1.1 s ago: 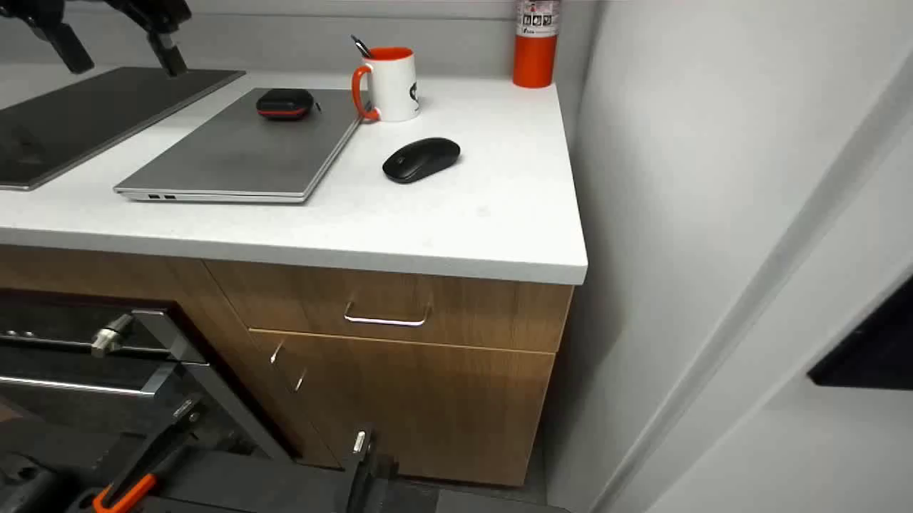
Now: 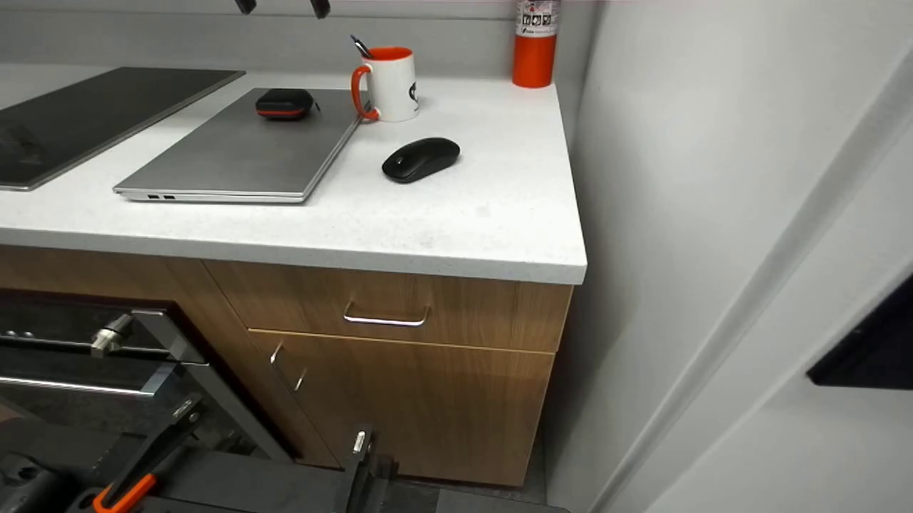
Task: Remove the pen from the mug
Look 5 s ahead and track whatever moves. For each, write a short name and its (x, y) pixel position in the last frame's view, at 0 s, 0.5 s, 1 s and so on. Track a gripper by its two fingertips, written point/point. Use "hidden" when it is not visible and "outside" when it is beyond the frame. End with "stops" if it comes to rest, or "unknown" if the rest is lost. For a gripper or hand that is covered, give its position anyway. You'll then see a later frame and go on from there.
black and silver pen: (381, 71) (381, 71) (381, 71) (381, 71) (381, 71) (381, 71) (381, 71) (381, 68) (378, 58) (378, 37) (386, 10)
gripper: (321, 11)/(252, 8) (318, 16)/(249, 13) (349, 20)/(290, 14) (361, 30)/(305, 23) (372, 33)/(318, 27) (380, 33)/(327, 27) (382, 40)/(342, 37) (366, 38)/(354, 37) (372, 21)/(369, 20) (383, 17)/(380, 17) outside

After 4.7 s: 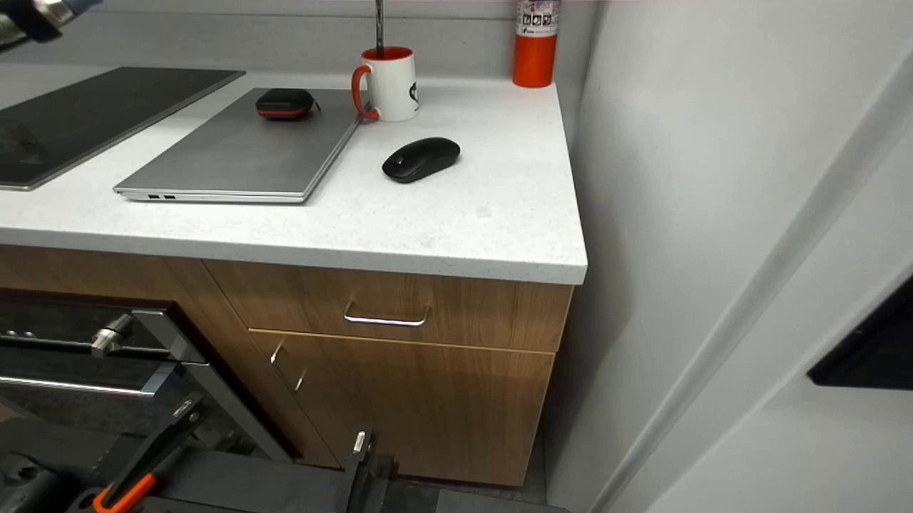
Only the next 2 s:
black and silver pen: (379, 24) (391, 3) (392, 51) (364, 140) (368, 150)
gripper: outside outside outside (389, 100)/(386, 100) (425, 106)/(410, 103)

